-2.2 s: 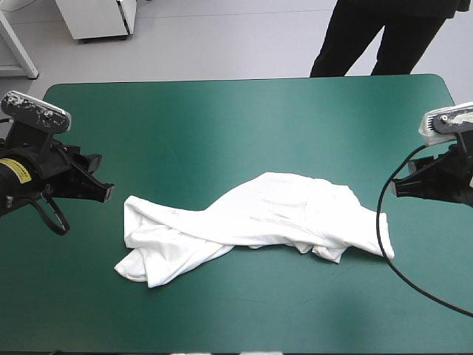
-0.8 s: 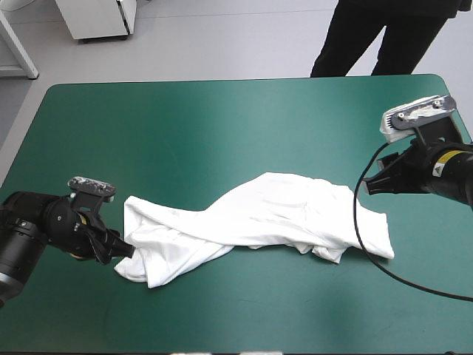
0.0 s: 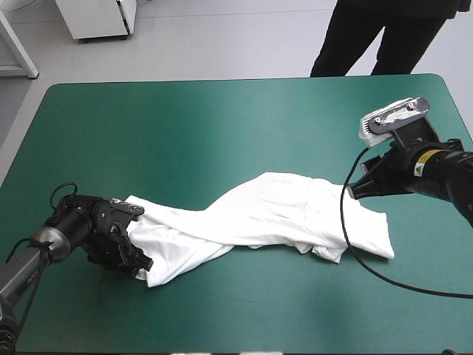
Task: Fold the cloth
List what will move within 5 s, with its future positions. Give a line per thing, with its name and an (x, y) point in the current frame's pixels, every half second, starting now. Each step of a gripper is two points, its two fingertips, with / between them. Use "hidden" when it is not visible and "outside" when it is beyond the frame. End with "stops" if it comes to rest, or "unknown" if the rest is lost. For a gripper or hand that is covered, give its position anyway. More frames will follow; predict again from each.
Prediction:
white T-shirt: (253, 225) (253, 225) (255, 224) (256, 224) (259, 223) (264, 220) (263, 220) (253, 222) (242, 226) (249, 224) (261, 191)
left gripper: (123, 256)/(136, 275) (127, 263)/(132, 270) (145, 265)/(149, 269) (152, 266)/(155, 269) (152, 261)/(155, 264) (151, 248)/(153, 252) (151, 241)/(152, 245) outside outside outside (138, 115)/(137, 120)
right gripper: (362, 164)/(372, 183) (364, 178)/(372, 201) (362, 184)/(369, 207) (388, 207)/(374, 220) (391, 225)/(369, 228) (385, 218)/(374, 221) (381, 214)/(378, 217) outside outside outside (356, 103)/(358, 108)

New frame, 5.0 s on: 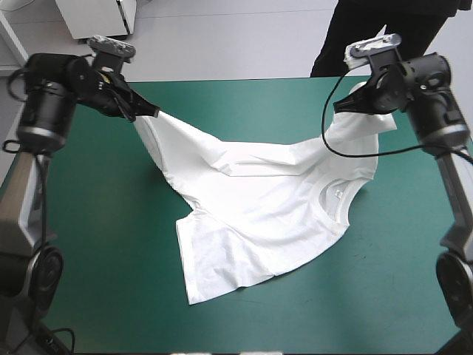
white T-shirt: (261, 191) (261, 199) stops
left gripper: (137, 115)/(137, 119) (153, 132)/(151, 136) (151, 111)/(146, 128) (151, 118)/(148, 141) (155, 175)/(161, 194) (165, 204)/(181, 220) (173, 214)/(193, 227) (178, 220)/(194, 229) (182, 225)/(191, 231) (185, 225)/(188, 229) (182, 215)/(184, 218)
right gripper: (356, 102)/(358, 107) (360, 130)/(361, 135) (375, 113)/(380, 126) (380, 119)/(388, 139) (365, 168)/(375, 192) (364, 182)/(374, 207) (365, 180)/(375, 205) (364, 175)/(371, 197) (362, 169)/(364, 186) (363, 163)/(361, 176) (369, 158)/(369, 168)

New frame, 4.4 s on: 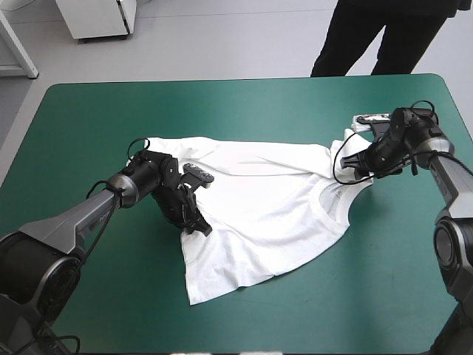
white T-shirt: (262, 200) (261, 198) (260, 196) (252, 192) (233, 184) (254, 199) (302, 205) (283, 213) (282, 222) stops
left gripper: (186, 229)/(189, 231) (182, 218)/(185, 221) (179, 207)/(181, 211) (177, 200)/(179, 204) outside (54, 117)/(54, 124) (158, 130)/(156, 135) (173, 123)/(171, 128) (185, 136)/(183, 140) (192, 135)/(188, 142) (190, 132)/(183, 149)
right gripper: (361, 164)/(359, 178) (367, 159)/(367, 170) (374, 155)/(375, 162) (378, 152)/(380, 157) outside outside (421, 21)/(421, 28) (364, 52)/(364, 57) (351, 96)/(352, 101) (346, 113)/(348, 121) (351, 118)/(354, 137)

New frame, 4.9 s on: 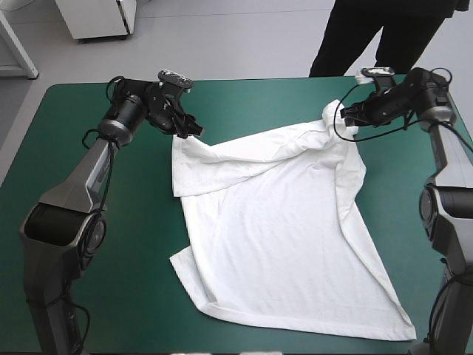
white T-shirt: (281, 225) (281, 225) (281, 225) (281, 225) (281, 225) (281, 225) (281, 225) (281, 225) (279, 207) (276, 187) (274, 166)
left gripper: (193, 120)/(183, 137) (183, 167)/(181, 184) (172, 214)/(179, 232) (166, 252)/(179, 268) (174, 255)/(186, 263) (180, 258)/(186, 263) (183, 260)/(187, 264) (185, 261)/(189, 265) (169, 225)/(171, 229) (150, 184)/(151, 190) (131, 144)/(131, 150)
right gripper: (349, 108)/(351, 126) (357, 149)/(362, 171) (365, 190)/(373, 216) (374, 225)/(385, 254) (389, 239)/(401, 269) (394, 282)/(403, 312) (395, 304)/(402, 332) (405, 313)/(389, 329) (413, 256)/(400, 267) (420, 190)/(414, 198) (426, 124)/(428, 130)

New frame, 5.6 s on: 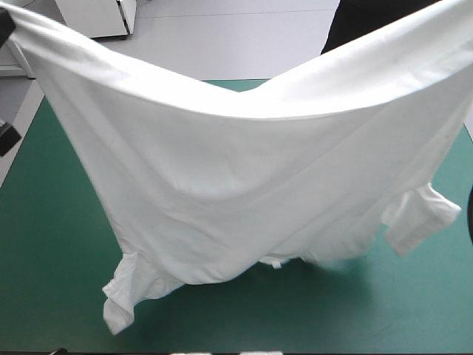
white T-shirt: (246, 157) (247, 118) (242, 62) (247, 61) (254, 106) (256, 154) (257, 193) (258, 216) stops
left gripper: (11, 18)/(14, 26) outside outside (151, 62)/(149, 67) (151, 109)/(149, 113) (147, 204)/(144, 208) (139, 271)/(137, 275) (134, 295)/(131, 301) (137, 279)/(128, 300) (142, 215)/(137, 237) (146, 176)/(151, 194)
right gripper: outside outside outside (355, 47)/(356, 53) (359, 102)/(361, 107) (374, 193)/(376, 197) (386, 261)/(389, 265) (389, 304)/(393, 309) (383, 282)/(394, 305) (370, 222)/(381, 248) (358, 170)/(366, 195)

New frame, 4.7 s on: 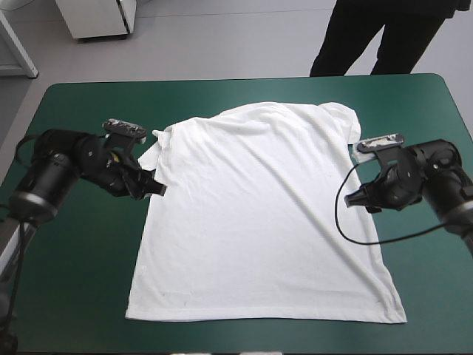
white T-shirt: (258, 218) (258, 218) (258, 218) (258, 218) (258, 218) (259, 216) (260, 205) (258, 185) (251, 142) (250, 107) (252, 69)
left gripper: (145, 177)/(143, 197) (146, 175)/(157, 192) (149, 171)/(165, 185) (152, 169)/(168, 180) (159, 175)/(164, 180) (160, 173)/(163, 177) (144, 159)/(145, 164) (125, 136)/(124, 141) (101, 88)/(100, 93) (92, 50)/(90, 56) (113, 20)/(112, 26)
right gripper: (364, 188)/(373, 212) (353, 155)/(359, 180) (351, 145)/(355, 166) (354, 143)/(354, 160) (358, 156)/(349, 168) (354, 160)/(343, 167) (361, 145)/(358, 151) (371, 124)/(373, 129) (389, 76)/(391, 82) (402, 32)/(402, 37) (385, 10)/(386, 15)

